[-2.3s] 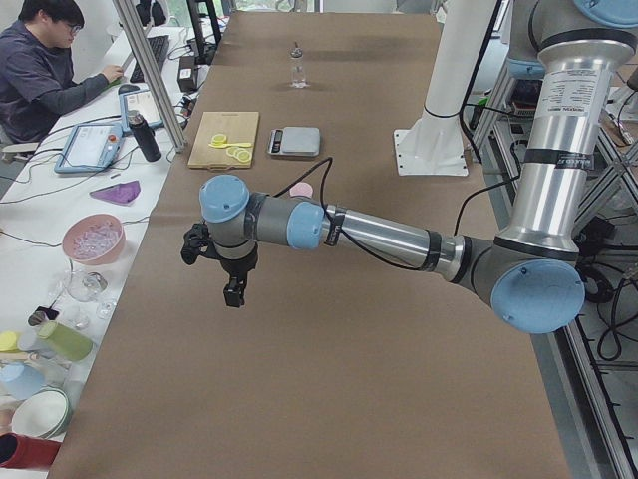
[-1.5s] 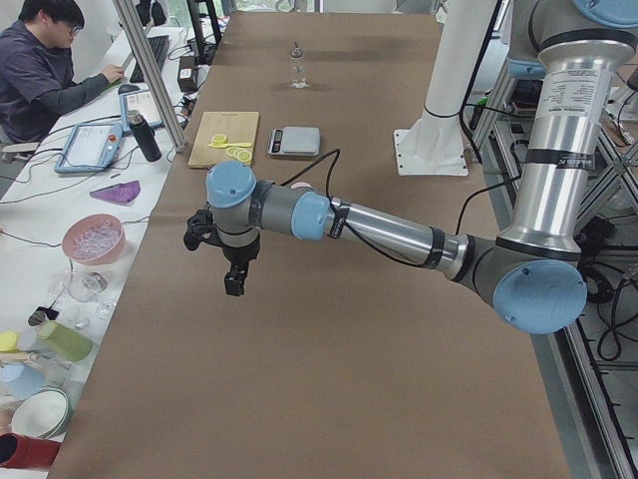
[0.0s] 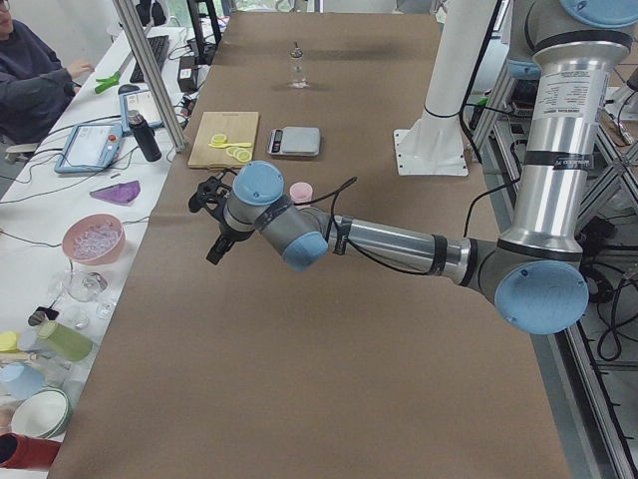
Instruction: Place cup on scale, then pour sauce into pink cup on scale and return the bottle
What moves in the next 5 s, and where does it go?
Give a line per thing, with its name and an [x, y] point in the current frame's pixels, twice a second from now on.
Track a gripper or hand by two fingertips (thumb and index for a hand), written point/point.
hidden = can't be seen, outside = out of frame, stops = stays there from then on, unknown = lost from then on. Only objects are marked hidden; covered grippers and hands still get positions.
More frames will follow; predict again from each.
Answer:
pink cup: [301, 198] [301, 198] [301, 198] [301, 198] [301, 198] [301, 197] [296, 188] [291, 177] [285, 154] [279, 131] [281, 121]
person's hand: [89, 66]/[95, 69] [54, 103]/[60, 111] [19, 140]/[25, 153] [11, 146]/[18, 160] [9, 146]/[17, 160] [7, 146]/[16, 160] outside outside outside outside outside
robot's left gripper: [217, 257]/[238, 230] [247, 231]/[257, 203] [272, 223]/[276, 197] [288, 220]/[291, 196] [296, 211]/[300, 190] [301, 208]/[303, 195] [301, 201]/[301, 200] [289, 182]/[289, 181] [282, 149]/[282, 149] [279, 129]/[279, 128] [279, 122]/[279, 121]
robot's right gripper: [307, 3]/outside [301, 18]/[304, 12] [303, 27]/[306, 19] stops

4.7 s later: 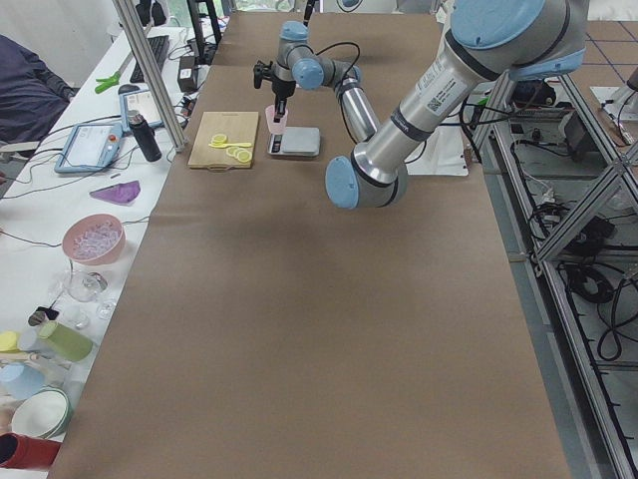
pink cup: [276, 120] [285, 122] [292, 124] [297, 126] stops
robot's left gripper: [277, 124]/[277, 123] [284, 122]/[284, 122] [293, 127]/[293, 126] [298, 129]/[298, 129] [298, 130]/[298, 130] [298, 131]/[298, 130] [298, 132]/[298, 129] [295, 132]/[298, 120] [279, 136]/[287, 121] [250, 169]/[265, 155] [227, 216]/[250, 201]

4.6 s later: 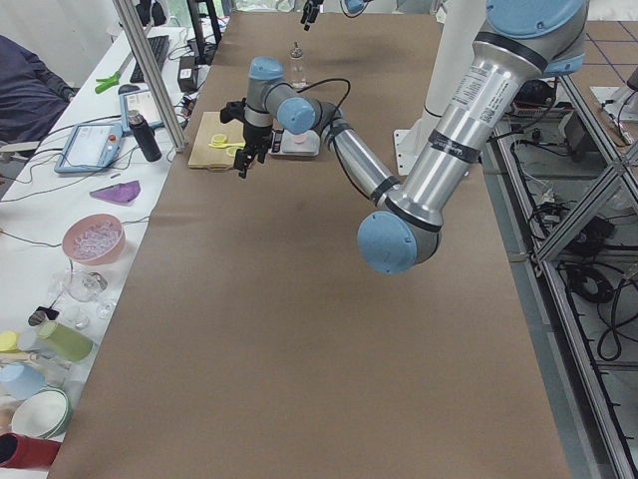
robot's left gripper: [243, 178]/[260, 165] [225, 226]/[249, 211] [222, 265]/[248, 248] [225, 279]/[251, 260] stops
robot's right gripper: [306, 32]/[303, 26] [311, 38]/[308, 33] [316, 47]/[314, 41] [315, 58]/[314, 50] [307, 67]/[306, 58] [304, 74]/[302, 65] [302, 78]/[301, 67] [301, 81]/[299, 71] [299, 83]/[298, 73] stops

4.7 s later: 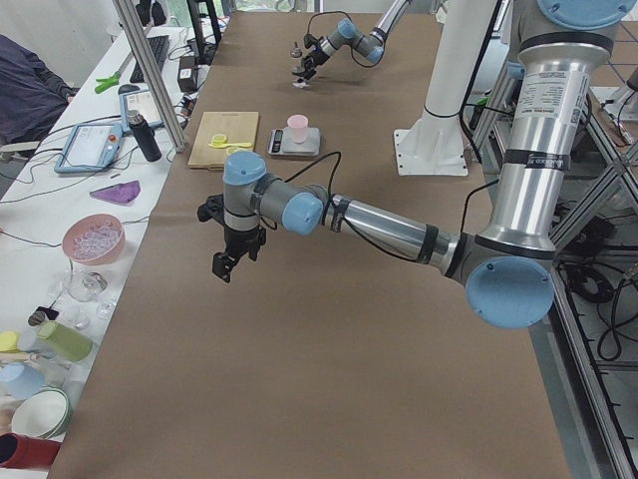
robot's left gripper: [227, 280]/[252, 261] [227, 280]/[252, 261] [227, 281]/[252, 261] [229, 284]/[250, 261] [247, 316]/[262, 287] [276, 347]/[288, 313] [287, 357]/[298, 322] [290, 360]/[300, 325] [292, 363]/[301, 327] stops

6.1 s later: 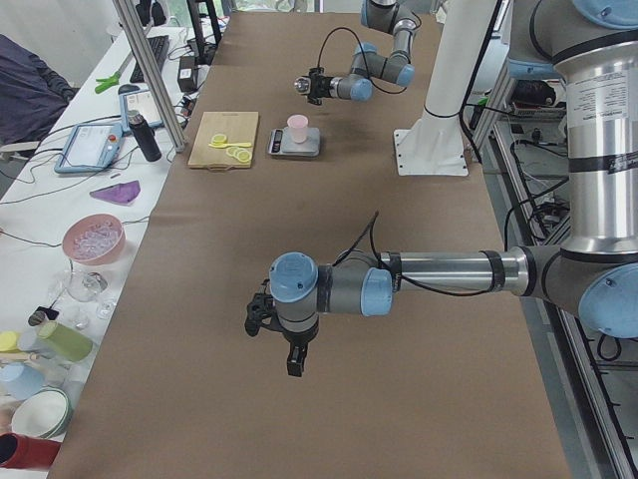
robot's right gripper: [302, 94]/[303, 78] [301, 94]/[303, 79] [299, 91]/[300, 76] [298, 91]/[300, 75] [298, 89]/[300, 74] [298, 88]/[300, 73] [298, 88]/[300, 73] [299, 85]/[301, 71] [301, 81]/[304, 67] [303, 79]/[306, 65] [305, 77]/[308, 64]

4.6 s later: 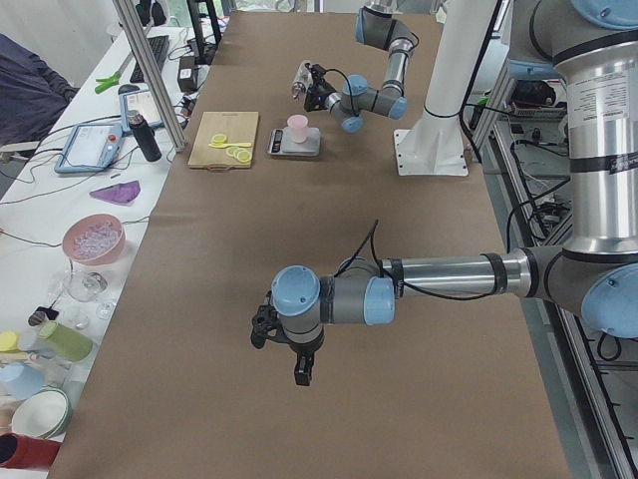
clear glass sauce bottle: [301, 79] [302, 78] [303, 78] [303, 78] [302, 78] [302, 77] [302, 73] [299, 65] [296, 63] stops
robot's left gripper: [307, 377]/[313, 340] [307, 377]/[313, 341] [307, 377]/[313, 341] [307, 377]/[313, 341] [306, 376]/[312, 339] [305, 374]/[312, 337] [304, 372]/[311, 336] [302, 371]/[310, 334] [302, 370]/[310, 334] [299, 366]/[308, 330] [299, 366]/[308, 330]
robot's right gripper: [304, 78]/[306, 65] [306, 77]/[308, 64] [306, 75]/[309, 63] [306, 76]/[309, 63] [305, 76]/[309, 63] [303, 77]/[307, 64] [302, 75]/[305, 60] [300, 70]/[303, 54] [292, 69]/[293, 53] [290, 77]/[290, 63] [295, 82]/[294, 72]

